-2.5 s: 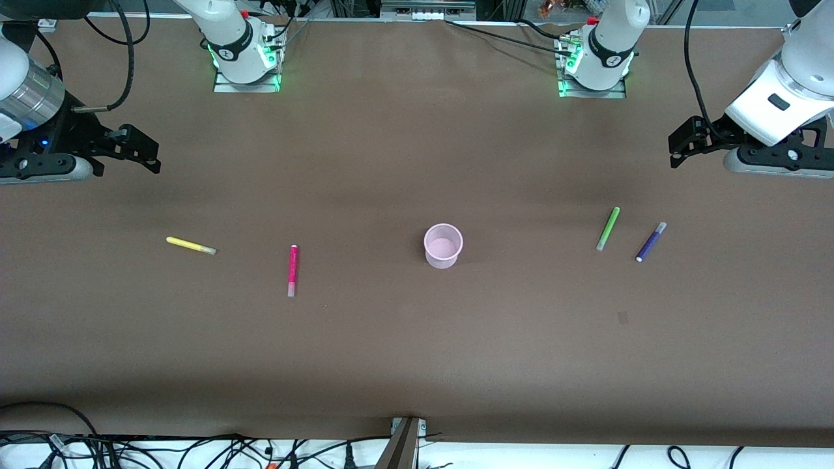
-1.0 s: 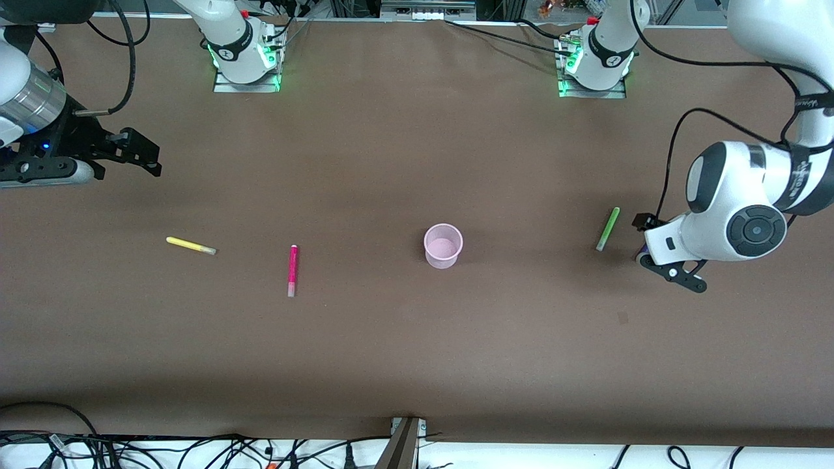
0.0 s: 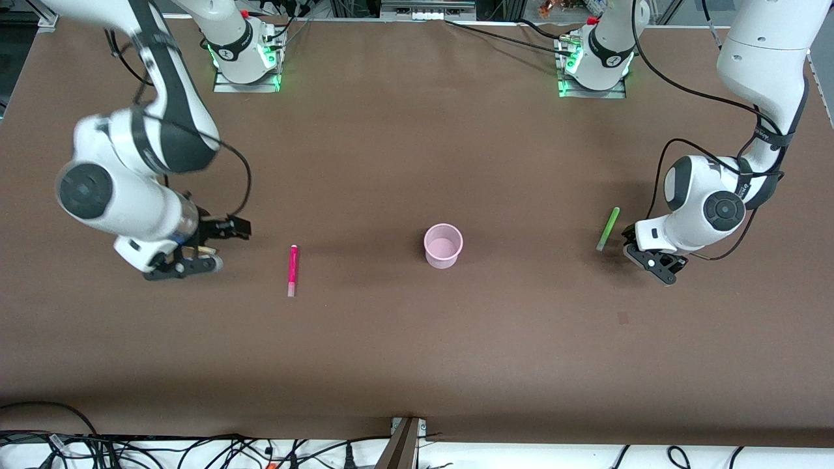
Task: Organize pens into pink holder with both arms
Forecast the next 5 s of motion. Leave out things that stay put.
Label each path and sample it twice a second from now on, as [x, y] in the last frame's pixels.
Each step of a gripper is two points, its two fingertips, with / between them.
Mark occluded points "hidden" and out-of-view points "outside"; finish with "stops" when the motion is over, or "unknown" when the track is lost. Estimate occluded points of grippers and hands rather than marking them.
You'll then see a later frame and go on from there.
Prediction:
purple pen: hidden hidden hidden hidden [576, 237] [475, 258] [436, 245] stops
pink pen: [293, 270] [293, 270] [293, 270] [293, 270] [293, 270] [288, 272] [287, 276] [285, 279] [286, 278] [303, 270] [345, 251]
robot's left gripper: [628, 245]/[656, 267] [634, 250]/[651, 263] [640, 254]/[646, 259] [640, 249]/[644, 255] [564, 236]/[567, 243] [460, 258]/[462, 265] [423, 243]/[424, 251] [419, 231]/[420, 244] [430, 206]/[432, 246] [515, 163]/[528, 204] [556, 183]/[595, 208]
robot's right gripper: [203, 242]/[243, 236] [256, 270]/[290, 268] [269, 261]/[299, 260] [277, 253]/[299, 252] [283, 252]/[297, 252] [287, 253]/[293, 253] [286, 257]/[292, 257] [285, 258]/[291, 258] [285, 257]/[291, 257] [302, 248]/[308, 249] [359, 217]/[364, 220]

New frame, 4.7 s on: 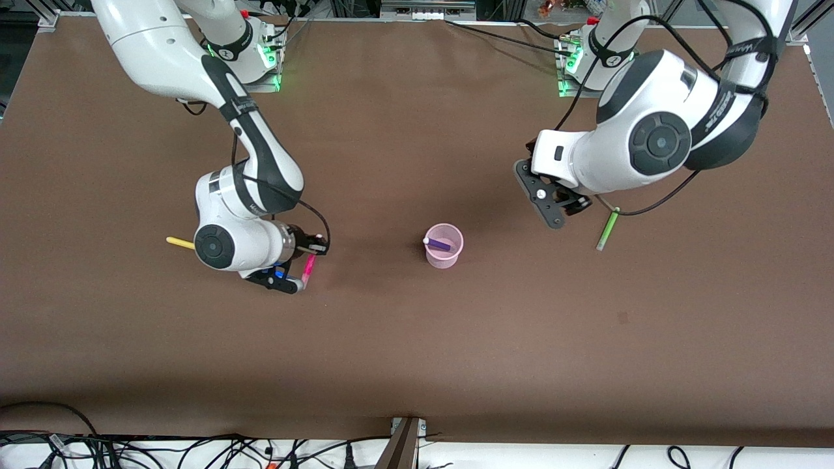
pink pen: [309, 267] [363, 243] [418, 218] [439, 220] [452, 228] [465, 236] [463, 241] [459, 245] [455, 249] stops
robot's left gripper: [533, 162]/[556, 199] [568, 192]/[610, 214] [651, 224]/[706, 229] [730, 200]/[785, 192] [720, 148]/[774, 141] [714, 160]/[766, 153] stops
robot's right gripper: [315, 239]/[321, 241] [378, 209]/[383, 213] [436, 195]/[439, 200] [477, 205]/[479, 212] [481, 221]/[482, 228] [481, 225]/[483, 231] [479, 229]/[481, 235] [474, 235]/[476, 241] [469, 239]/[470, 245] [468, 239]/[469, 245] [462, 230]/[468, 256]

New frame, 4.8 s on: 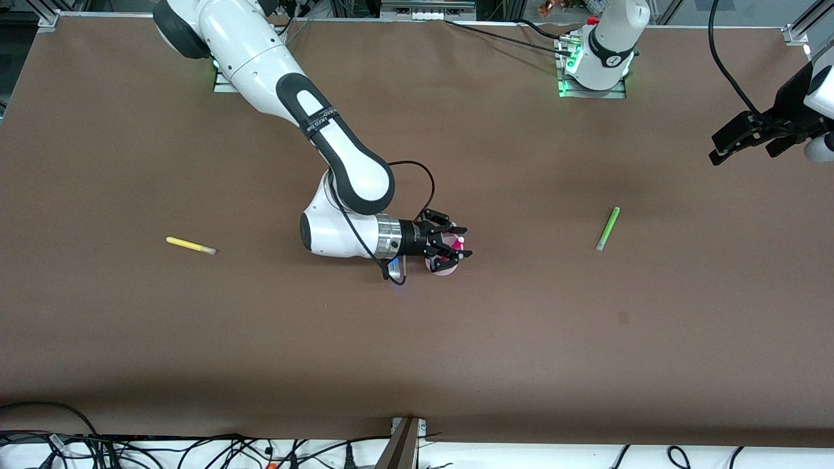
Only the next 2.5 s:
robot's right gripper: [465, 233]/[469, 252] [457, 232]/[464, 262] [400, 244]/[422, 270] [299, 236]/[334, 251] [187, 173]/[232, 174] [133, 156]/[181, 154]

